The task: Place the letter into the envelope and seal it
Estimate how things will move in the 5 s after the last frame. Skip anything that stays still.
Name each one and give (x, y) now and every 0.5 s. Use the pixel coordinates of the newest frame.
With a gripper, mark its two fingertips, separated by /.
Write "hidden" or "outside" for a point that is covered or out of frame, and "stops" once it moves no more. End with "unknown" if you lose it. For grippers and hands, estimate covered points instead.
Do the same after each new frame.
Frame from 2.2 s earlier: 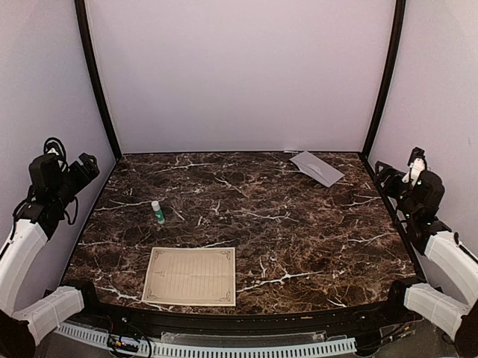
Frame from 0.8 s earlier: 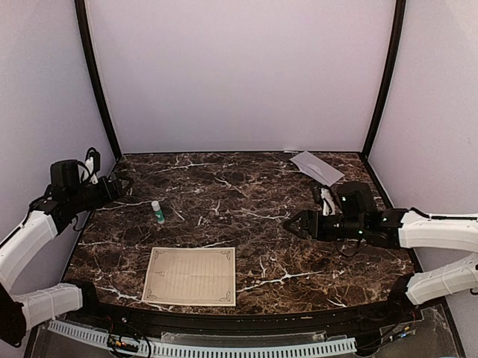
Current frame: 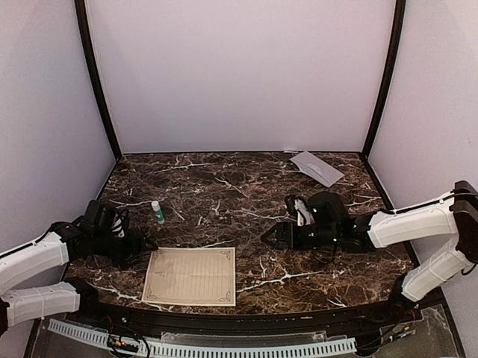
cream letter paper: (191, 276) (191, 276) (194, 276) (213, 279) (236, 282) (241, 281) (241, 281) (241, 281) (243, 281) (242, 282) (243, 264)
robot's left gripper: (142, 259)/(157, 247) (148, 267)/(158, 260) (146, 267)/(158, 260) (164, 265)/(173, 261) (198, 263)/(207, 261) (194, 257)/(205, 255) (195, 265)/(203, 263) (199, 266)/(204, 264) (200, 265)/(206, 264) (201, 265)/(206, 264) (192, 259)/(205, 256)
robot's right gripper: (262, 238)/(280, 240) (261, 238)/(279, 239) (260, 239)/(278, 240) (260, 238)/(278, 239) (267, 234)/(285, 236) (282, 238)/(302, 241) (285, 250)/(300, 251) (286, 258)/(297, 259) (284, 262)/(293, 262) (284, 263)/(289, 264) (286, 256)/(286, 256)

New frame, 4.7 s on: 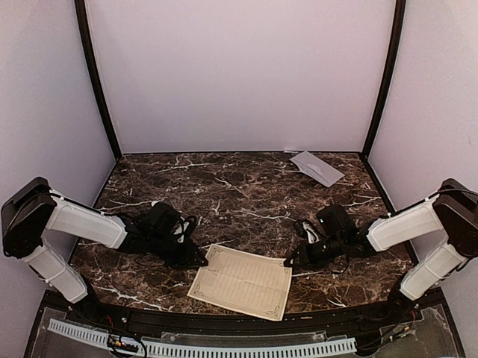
cream letter paper: (242, 282) (244, 249) (245, 227) (240, 237) (241, 239) (239, 240) (234, 233) (218, 195) (215, 178) stops
robot's left gripper: (201, 265)/(207, 263) (185, 209)/(205, 206) (210, 162)/(220, 175) (226, 189)/(229, 208) (234, 206)/(235, 218) (235, 214)/(236, 221) (234, 215)/(234, 215) (212, 176)/(212, 176) (200, 162)/(200, 162) stops
robot's right gripper: (285, 263)/(285, 263) (279, 219)/(279, 219) (264, 201)/(264, 201) (259, 209)/(259, 209) (262, 210)/(262, 210) (264, 209)/(264, 209) (265, 205)/(267, 204) (277, 182)/(291, 178) (267, 187)/(278, 186) (251, 187)/(261, 186) (249, 178)/(252, 176)

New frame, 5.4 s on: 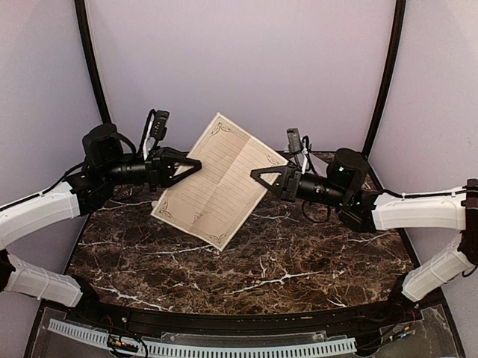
cream letter paper: (220, 181) (229, 171) (234, 173) (235, 173) (236, 172) (234, 174) (233, 177) (219, 198) (216, 204) (223, 221) (224, 224)
robot's left gripper: (200, 162)/(200, 165) (205, 167)/(205, 174) (205, 169)/(205, 173) (207, 171)/(207, 175) (208, 173)/(208, 175) (208, 173)/(208, 174) (208, 173)/(208, 174) (208, 174)/(208, 174) (209, 179)/(209, 179) (221, 197)/(221, 197) (221, 198)/(221, 198)
robot's right gripper: (252, 173)/(252, 173) (264, 161)/(264, 161) (264, 166)/(264, 166) (265, 165)/(266, 165) (267, 164)/(267, 164) (267, 166)/(269, 165) (285, 150)/(294, 148) (293, 150)/(305, 148) (267, 164)/(278, 157) (243, 196)/(246, 189) (239, 213)/(239, 210)

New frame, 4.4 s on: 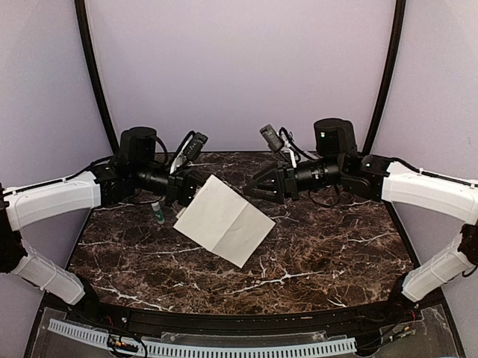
cream letter paper: (223, 221) (224, 224) (225, 225) (232, 216) (237, 210) (232, 225) (231, 230) (229, 227) (239, 224) (247, 219) (242, 218)
robot's left gripper: (221, 196)/(221, 196) (221, 197)/(221, 198) (222, 199)/(222, 199) (216, 179)/(217, 188) (197, 151)/(200, 164) (227, 183)/(225, 193) (227, 194)/(226, 194) (222, 186)/(222, 186) (213, 175)/(218, 185) (198, 157)/(207, 172) (221, 185)/(225, 199)
robot's right gripper: (244, 192)/(247, 185) (239, 213)/(240, 209) (239, 214)/(239, 214) (246, 204)/(246, 204) (250, 196)/(250, 195) (243, 214)/(243, 214) (242, 219)/(242, 218) (247, 226)/(247, 224) (253, 218)/(253, 218) (254, 202)/(255, 202) (248, 206)/(248, 206)

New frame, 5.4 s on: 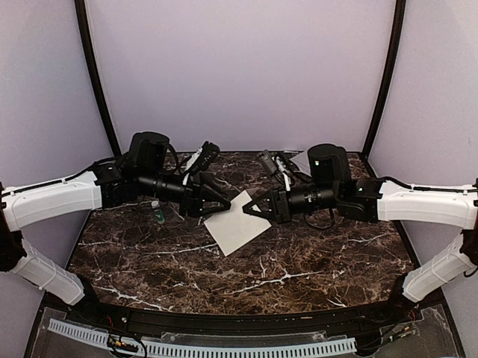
cream letter paper: (238, 224) (238, 226) (238, 226) (238, 226) (238, 227) (239, 230) (240, 244) (239, 245) (238, 245) (241, 240) (244, 233)
robot's left gripper: (227, 197)/(230, 206) (230, 204)/(232, 212) (232, 207)/(233, 212) (233, 210)/(233, 211) (233, 211)/(233, 211) (234, 213)/(234, 213) (237, 227)/(237, 227) (237, 228)/(237, 228) (236, 228)/(236, 229) (238, 223)/(236, 230) (236, 226)/(236, 226)
robot's right gripper: (244, 210)/(244, 210) (243, 212)/(243, 212) (243, 213)/(243, 213) (244, 213)/(244, 213) (245, 211)/(250, 205) (253, 197)/(258, 187) (245, 207)/(246, 198) (243, 224)/(243, 220) (245, 223)/(245, 223) (252, 215)/(252, 215) (255, 210)/(255, 210)

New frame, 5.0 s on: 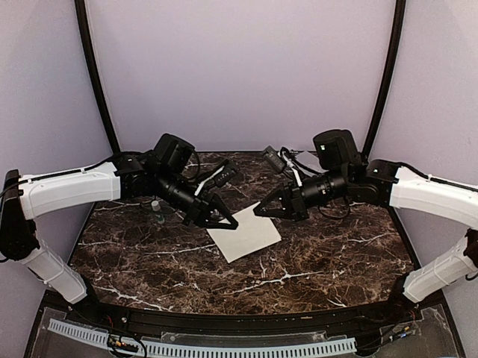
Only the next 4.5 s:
cream letter paper: (244, 232) (244, 230) (248, 226) (251, 210) (252, 198) (251, 189) (248, 185) (245, 187) (238, 178) (201, 152)
robot's left gripper: (236, 226)/(236, 226) (237, 224)/(237, 225) (236, 216)/(236, 222) (224, 191)/(223, 196) (225, 192)/(225, 192) (227, 188)/(224, 196) (226, 187)/(223, 191) (226, 185)/(224, 188) (225, 184)/(225, 184) (177, 145)/(178, 145)
robot's right gripper: (255, 211)/(255, 211) (256, 222)/(257, 220) (263, 222)/(263, 222) (270, 205)/(271, 205) (268, 202)/(268, 202) (268, 188)/(268, 188) (265, 186)/(265, 186) (261, 189)/(261, 189) (261, 188)/(261, 188) (269, 171)/(283, 168)

